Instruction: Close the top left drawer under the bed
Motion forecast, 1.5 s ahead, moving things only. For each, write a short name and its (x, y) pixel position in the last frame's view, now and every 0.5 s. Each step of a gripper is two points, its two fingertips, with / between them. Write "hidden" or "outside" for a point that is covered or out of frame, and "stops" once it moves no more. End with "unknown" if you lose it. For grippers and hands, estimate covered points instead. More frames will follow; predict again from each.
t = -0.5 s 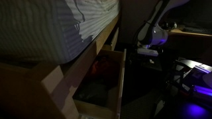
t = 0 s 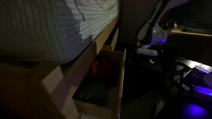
wooden drawer with red and dark clothes: (101, 83) (92, 81) (76, 78) (69, 77)
black robot gripper: (130, 63)/(130, 56) (117, 59)/(119, 52) (102, 57)/(105, 50) (98, 57)/(101, 50)

